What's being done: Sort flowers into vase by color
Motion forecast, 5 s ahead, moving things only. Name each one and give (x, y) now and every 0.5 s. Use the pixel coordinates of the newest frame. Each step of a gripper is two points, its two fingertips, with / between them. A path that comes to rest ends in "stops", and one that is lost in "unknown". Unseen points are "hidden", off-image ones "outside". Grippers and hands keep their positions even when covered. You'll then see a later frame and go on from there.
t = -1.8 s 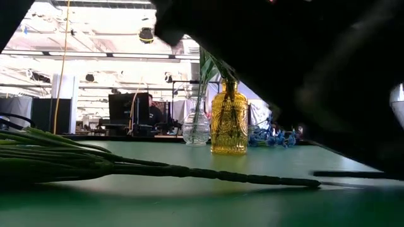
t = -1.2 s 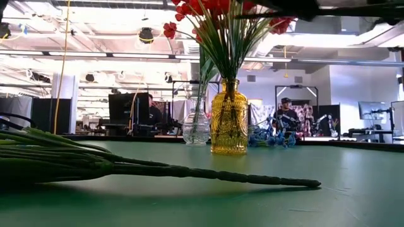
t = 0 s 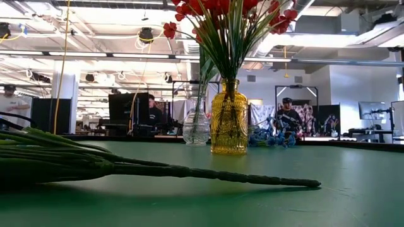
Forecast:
artificial flower with thin dark stem: hidden hidden hidden hidden (174, 10) (167, 16) (171, 21) (176, 19) (182, 15) hidden hidden

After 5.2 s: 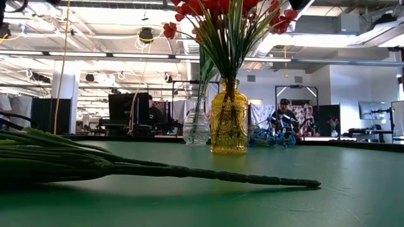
robot's right gripper: outside outside outside outside outside outside outside outside/(232, 1) outside/(233, 4) outside/(230, 7) outside/(225, 16)

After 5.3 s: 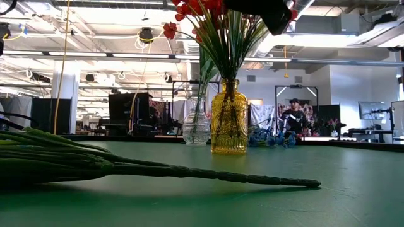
flower bunch with green leaves and thick stem: (95, 163) (95, 163) (95, 163) (94, 162) (96, 148) (108, 81) (120, 14) hidden hidden hidden hidden
robot's left gripper: outside outside outside (29, 107)/outside (70, 33)/(51, 19) (89, 11)/outside outside outside outside outside outside
robot's right gripper: outside/(228, 8) outside/(242, 7) (232, 82)/(211, 92) (193, 170)/(186, 155) (216, 187)/(214, 180) (231, 173)/(230, 173) (202, 42)/(202, 42) outside outside outside outside

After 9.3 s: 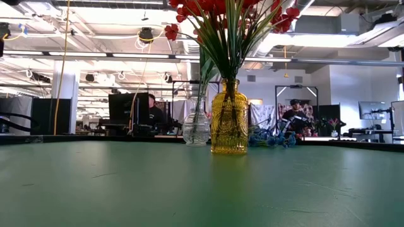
robot's left gripper: outside outside outside outside outside outside outside outside outside outside (69, 51)/(64, 46)
robot's right gripper: outside outside outside outside outside outside outside outside outside outside (351, 24)/(340, 50)

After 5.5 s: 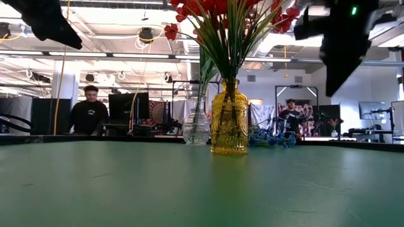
blue flower bunch: (268, 137) (268, 137) (268, 137) (268, 137) (272, 134) (281, 126) (291, 117) (300, 82) (299, 20) hidden hidden
robot's left gripper: (82, 48)/(82, 44) (84, 47)/(85, 44) (95, 42)/(97, 38) (99, 42)/(103, 39) (103, 41)/(106, 38) (105, 39)/(109, 36) (106, 39)/(109, 37) (105, 41)/(107, 38) (105, 41)/(107, 38) (105, 41)/(106, 38) (103, 42)/(101, 37)
robot's right gripper: (328, 94)/(331, 87) (319, 108)/(326, 107) (289, 103)/(296, 106) (275, 115)/(282, 117) (261, 128)/(266, 129) (268, 149)/(270, 149) (299, 125)/(299, 125) (301, 80)/(301, 80) (289, 19)/(289, 20) outside outside

